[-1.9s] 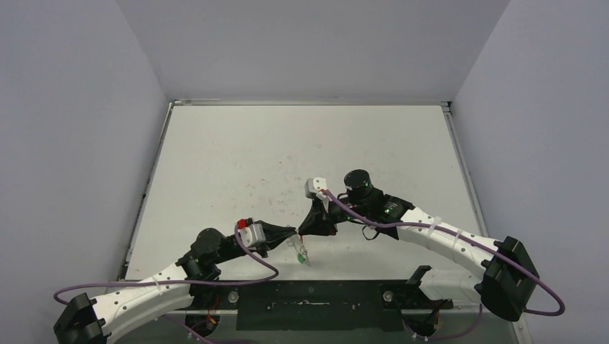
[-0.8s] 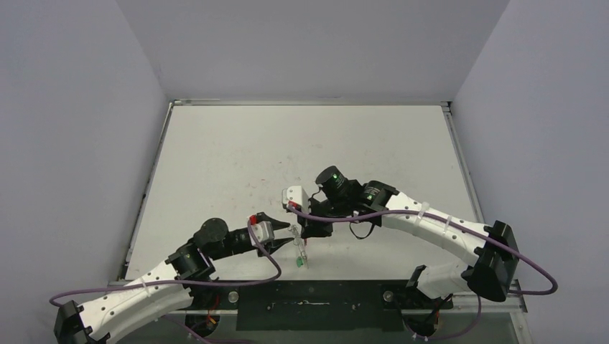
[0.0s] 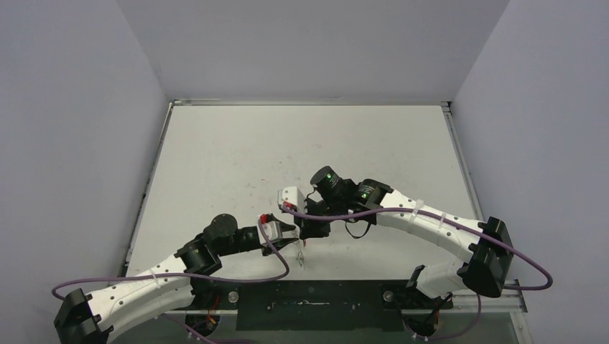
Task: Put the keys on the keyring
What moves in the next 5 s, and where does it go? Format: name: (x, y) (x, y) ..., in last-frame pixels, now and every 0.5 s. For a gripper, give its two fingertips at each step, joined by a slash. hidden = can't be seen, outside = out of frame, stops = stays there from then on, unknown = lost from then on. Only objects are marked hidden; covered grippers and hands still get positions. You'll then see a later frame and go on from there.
robot's right gripper: (300, 238)/(300, 235) (300, 237)/(300, 234) (300, 235)/(302, 216) (298, 231)/(298, 217) (296, 231)/(296, 222) (296, 229)/(296, 227) (297, 230)/(297, 228) (298, 231)/(298, 229) (299, 237)/(299, 226) (296, 235)/(295, 220) (291, 231)/(291, 225)

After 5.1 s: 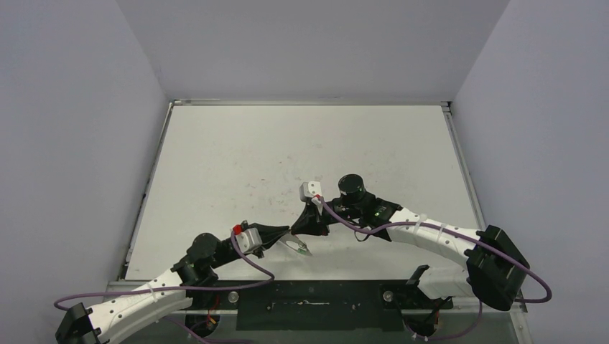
key with green tag: (303, 250) (302, 255) (302, 257) (304, 255) (300, 253) (299, 254) (295, 256) (288, 254) (292, 254) (294, 252) (297, 248)
robot's right gripper: (291, 231)/(291, 229) (295, 230)/(295, 228) (294, 230)/(294, 228) (293, 237)/(293, 235) (293, 239)/(294, 226) (300, 229)/(301, 209) (303, 239)/(301, 221) (293, 230)/(291, 220) (291, 229)/(291, 226) stops

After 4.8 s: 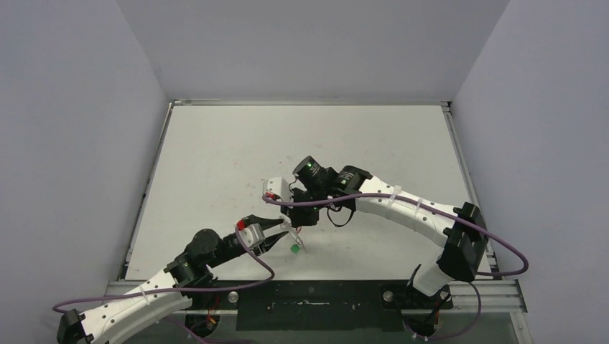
robot's left gripper: (283, 220)/(288, 230) (286, 223)/(290, 232) (289, 228)/(291, 234) (291, 230)/(291, 232) (289, 228)/(290, 231) stops
robot's right gripper: (293, 226)/(293, 223) (294, 230)/(294, 228) (290, 232)/(290, 230) (290, 234)/(290, 231) (294, 232)/(293, 213) (298, 235)/(295, 221) (293, 230)/(293, 227) (294, 228)/(294, 226) (296, 226)/(296, 225) (296, 226)/(296, 223) (303, 225)/(306, 197)

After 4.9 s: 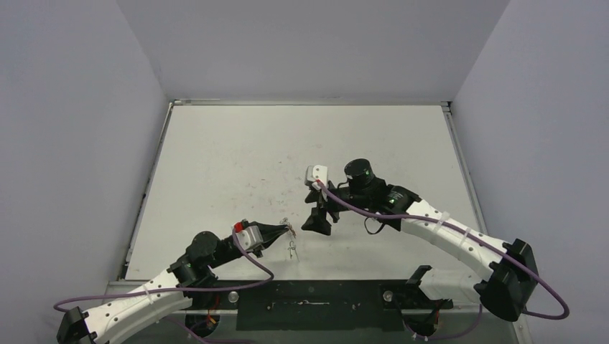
large metal keyring plate: (290, 239) (288, 240) (288, 238) (290, 231) (292, 227) (286, 220) (285, 213) (287, 208) stops
key with green tag: (291, 251) (289, 251) (290, 248) (297, 240) (300, 232) (298, 225) (302, 215) (318, 196) stops
robot's left gripper: (287, 226)/(288, 228) (285, 228)/(286, 230) (282, 223)/(283, 225) (286, 217)/(287, 219) (295, 208)/(296, 209) (289, 200)/(291, 201) (285, 186)/(288, 188) (253, 165)/(271, 177) (227, 175)/(252, 175) (223, 202)/(246, 192) (205, 186)/(235, 185)
robot's right gripper: (302, 226)/(305, 201) (303, 218)/(312, 187) (306, 217)/(318, 188) (313, 211)/(328, 182) (317, 213)/(332, 184) (319, 215)/(335, 186) (320, 214)/(336, 186) (327, 192)/(348, 172) (345, 175)/(370, 168) (359, 179)/(386, 178) (381, 180)/(411, 181)

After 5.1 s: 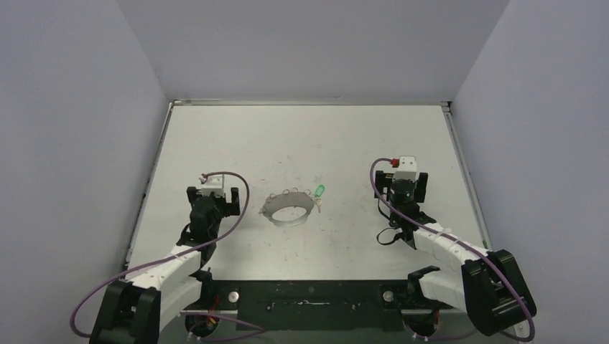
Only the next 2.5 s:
robot's left gripper: (204, 194)/(233, 194) (198, 189)/(225, 189) (195, 178)/(223, 177) stops
robot's right gripper: (384, 181)/(414, 183) (394, 178)/(423, 182) (396, 180)/(424, 185) (396, 174)/(424, 179) stops

